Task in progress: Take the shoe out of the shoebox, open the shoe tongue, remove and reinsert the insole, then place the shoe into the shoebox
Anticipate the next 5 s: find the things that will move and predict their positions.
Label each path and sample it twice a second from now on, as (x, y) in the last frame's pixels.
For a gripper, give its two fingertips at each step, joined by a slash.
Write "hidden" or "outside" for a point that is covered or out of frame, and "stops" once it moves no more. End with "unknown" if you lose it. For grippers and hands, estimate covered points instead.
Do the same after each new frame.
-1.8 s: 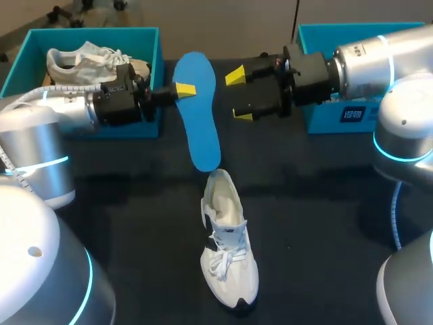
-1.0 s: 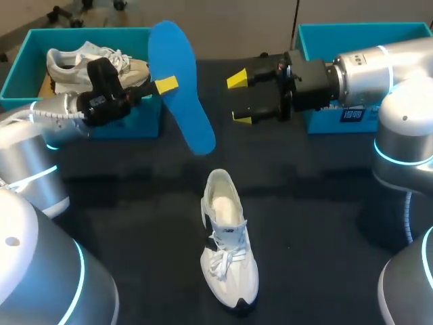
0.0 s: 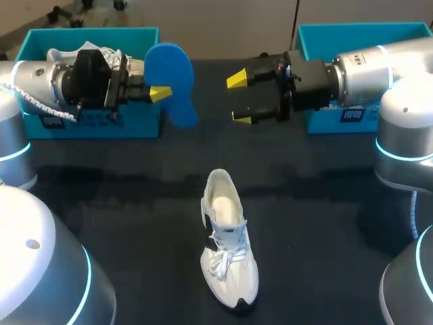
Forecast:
black and blue insole: (171, 83) (170, 97) (168, 104) (174, 107) (177, 107) (178, 105) (186, 104) (194, 102) (198, 101) (200, 100) (201, 100)
robot's left gripper: (171, 86)/(171, 88) (168, 96)/(168, 99) (168, 100)/(168, 103) (168, 100)/(168, 103) (177, 102)/(177, 104) (177, 103)/(177, 105) (188, 102)/(187, 103) (193, 102)/(193, 103) (198, 100)/(198, 102) stops
robot's right gripper: (227, 86)/(232, 115) (228, 86)/(233, 115) (228, 86)/(233, 115) (227, 86)/(232, 115) (227, 86)/(232, 114) (227, 86)/(232, 114) (221, 92)/(226, 122) (207, 99)/(214, 123) (203, 103)/(208, 117) (205, 103)/(208, 115) (206, 106)/(209, 116)

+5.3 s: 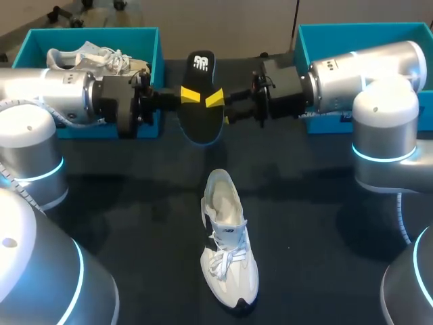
black and blue insole: (201, 100) (201, 100) (200, 100) (200, 100) (202, 102) (207, 105) (211, 107) (216, 108) (223, 116) (223, 121) (221, 131)
robot's left gripper: (199, 99)/(199, 101) (199, 99)/(199, 101) (199, 99)/(199, 101) (199, 99)/(199, 101) (198, 97)/(198, 105) (180, 96)/(175, 128) (167, 101)/(155, 136) (167, 105)/(151, 141) (172, 125)/(154, 159) (174, 125)/(157, 158) (176, 150)/(161, 181)
robot's right gripper: (206, 105)/(209, 115) (206, 105)/(209, 114) (206, 104)/(209, 114) (206, 104)/(208, 112) (207, 106)/(207, 107) (213, 110)/(213, 111) (217, 114)/(217, 115) (222, 119)/(223, 119) (229, 130)/(230, 131) (228, 134)/(229, 134) (227, 148)/(227, 148)

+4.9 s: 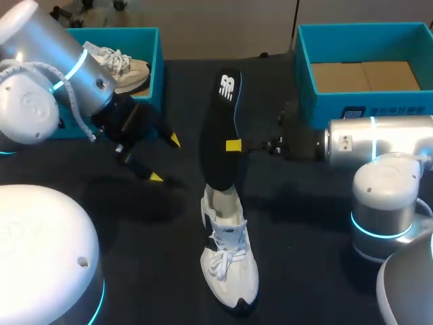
black and blue insole: (221, 131) (222, 133) (223, 134) (223, 136) (224, 140) (224, 144) (223, 146) stops
robot's left gripper: (175, 147)/(160, 178) (175, 159)/(161, 190) (174, 160)/(161, 191) (174, 161)/(161, 192) (178, 172)/(168, 203) (182, 176)/(173, 207) (184, 180)/(177, 210) (192, 183)/(185, 212) (195, 182)/(187, 211) (196, 183)/(188, 212) (196, 185)/(190, 214)
robot's right gripper: (227, 146)/(227, 146) (228, 153)/(228, 153) (229, 152)/(229, 152) (229, 153)/(229, 153) (229, 161)/(229, 160) (230, 164)/(230, 164) (229, 167)/(229, 167) stops

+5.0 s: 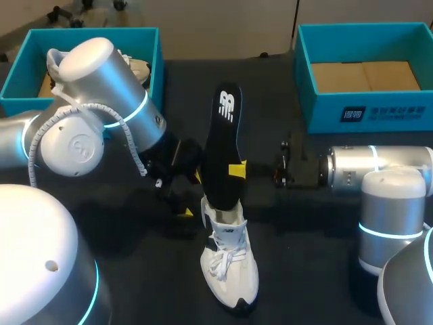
black and blue insole: (223, 149) (221, 150) (221, 153) (222, 156) (222, 159) (223, 164) (224, 169) (225, 174) (225, 179) stops
robot's right gripper: (229, 170)/(229, 170) (227, 171)/(228, 171) (228, 175)/(228, 175) (228, 175)/(228, 175) (228, 178)/(229, 177) (230, 183)/(230, 183) (231, 188)/(231, 187) (229, 195)/(229, 194) (230, 200)/(230, 200) stops

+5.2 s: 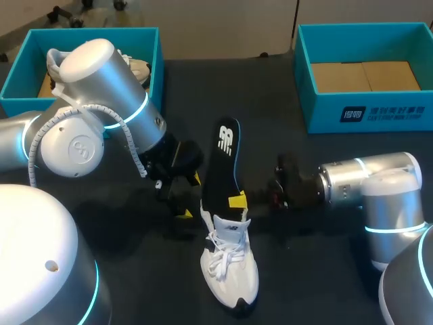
black and blue insole: (223, 181) (223, 180) (222, 180) (222, 179) (223, 179) (222, 183) (222, 189) (224, 197) (225, 203) stops
robot's right gripper: (229, 203)/(229, 203) (229, 202)/(228, 200) (227, 198)/(226, 195) (222, 190)/(221, 187) (217, 182)/(217, 180) (216, 181)/(216, 181) (216, 188)/(216, 188) (216, 200)/(216, 199) (218, 205)/(218, 205) (216, 198)/(216, 195) (219, 187)/(219, 184)

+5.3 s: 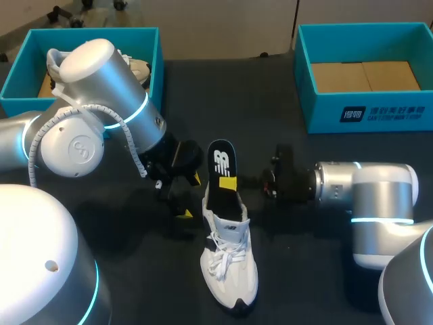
black and blue insole: (225, 202) (225, 209) (225, 216) (225, 216) (225, 217) (225, 219) (225, 224) (225, 228) (226, 231) (226, 234) (227, 236)
robot's right gripper: (220, 182)/(220, 182) (219, 190)/(219, 190) (218, 201)/(218, 201) (217, 200)/(217, 199) (216, 189)/(216, 186) (217, 184)/(217, 184) (218, 191)/(218, 191) (218, 200)/(218, 200) (216, 191)/(217, 189) (220, 186)/(221, 185) (221, 198)/(222, 198)

